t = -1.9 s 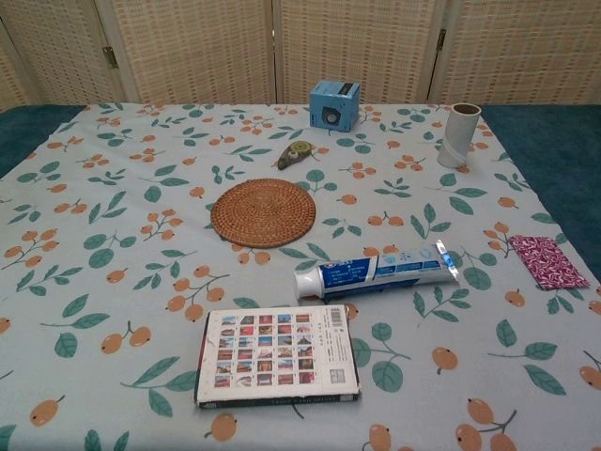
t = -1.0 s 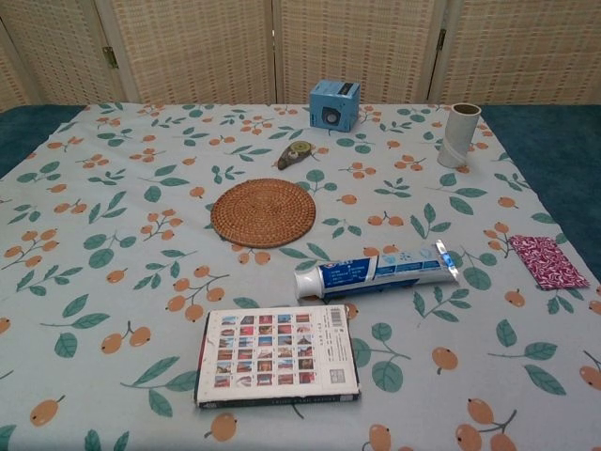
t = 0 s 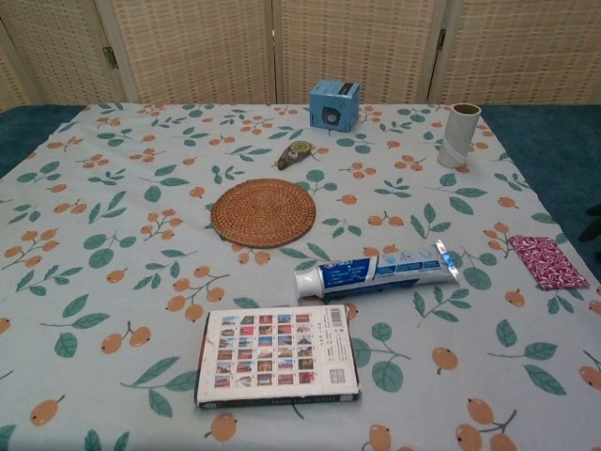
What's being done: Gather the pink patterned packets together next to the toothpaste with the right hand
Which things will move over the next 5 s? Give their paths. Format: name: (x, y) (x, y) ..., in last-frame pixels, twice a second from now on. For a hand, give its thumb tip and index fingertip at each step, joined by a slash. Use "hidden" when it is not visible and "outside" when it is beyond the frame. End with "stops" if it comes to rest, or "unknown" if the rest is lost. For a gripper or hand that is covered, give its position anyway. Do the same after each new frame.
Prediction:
pink patterned packet: (548, 261) (548, 261) (535, 262) (492, 265) (481, 273) stops
pink patterned packet: (548, 262) (548, 262) (543, 262) (518, 263) (511, 263) (511, 263) (511, 263) (511, 263) (498, 253) (490, 247) (501, 259)
right robot hand: (596, 256)/(579, 239) (571, 268)/(563, 248) (544, 276)/(538, 253) (499, 284)/(494, 259) (506, 283)/(498, 255) (512, 267)/(507, 243) (538, 300)/(525, 272) (545, 318)/(526, 288) (527, 302)/(515, 276) (511, 289)/(503, 265) (526, 305)/(514, 279)

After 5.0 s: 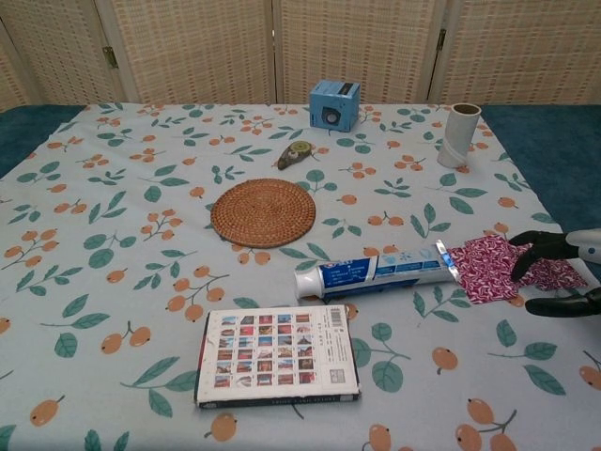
pink patterned packet: (501, 259) (501, 258) (492, 252) (473, 237) (473, 237) (468, 231) (465, 227) (462, 225) (455, 219) stops
right robot hand: (526, 305)/(514, 279) (534, 315)/(522, 290) (512, 291)/(515, 282) (493, 278)/(488, 258) (507, 282)/(502, 260) (493, 273)/(489, 253) (487, 269)/(484, 249) (483, 264)/(482, 246) (480, 254)/(481, 236) (524, 256)/(516, 222) (557, 279)/(531, 228)

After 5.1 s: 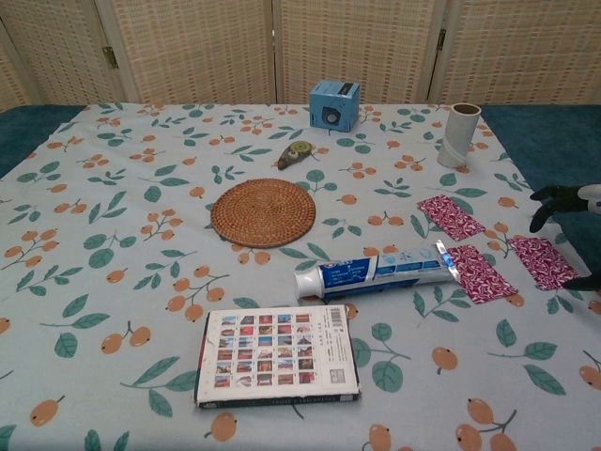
pink patterned packet: (548, 262) (548, 262) (548, 262) (548, 262) (552, 263) (548, 258) (516, 258) (481, 272) stops
right robot hand: (563, 285)/(532, 230) (558, 288)/(523, 230) (560, 290)/(526, 233) (557, 290)/(526, 235) (559, 290)/(531, 238) (552, 283)/(525, 233) (521, 282)/(492, 231) (491, 282)/(460, 230) (488, 250)/(456, 197) (476, 229)/(443, 182) (462, 231)/(430, 189)

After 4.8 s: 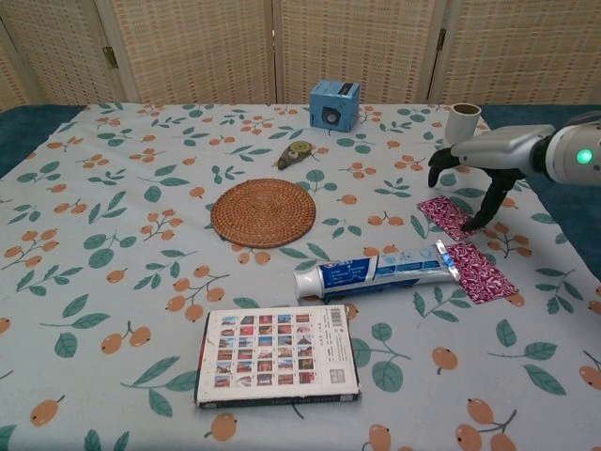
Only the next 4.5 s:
pink patterned packet: (451, 217) (451, 217) (451, 217) (451, 216) (460, 217) (476, 235) (476, 263) (477, 264) (478, 265) (473, 269)
right robot hand: (462, 228)/(431, 186) (462, 236)/(428, 193) (462, 241)/(428, 198) (465, 238)/(433, 197) (478, 238)/(449, 197) (497, 261)/(466, 213) (496, 288)/(465, 239) (490, 292)/(459, 241) (491, 291)/(456, 232) (498, 283)/(457, 219)

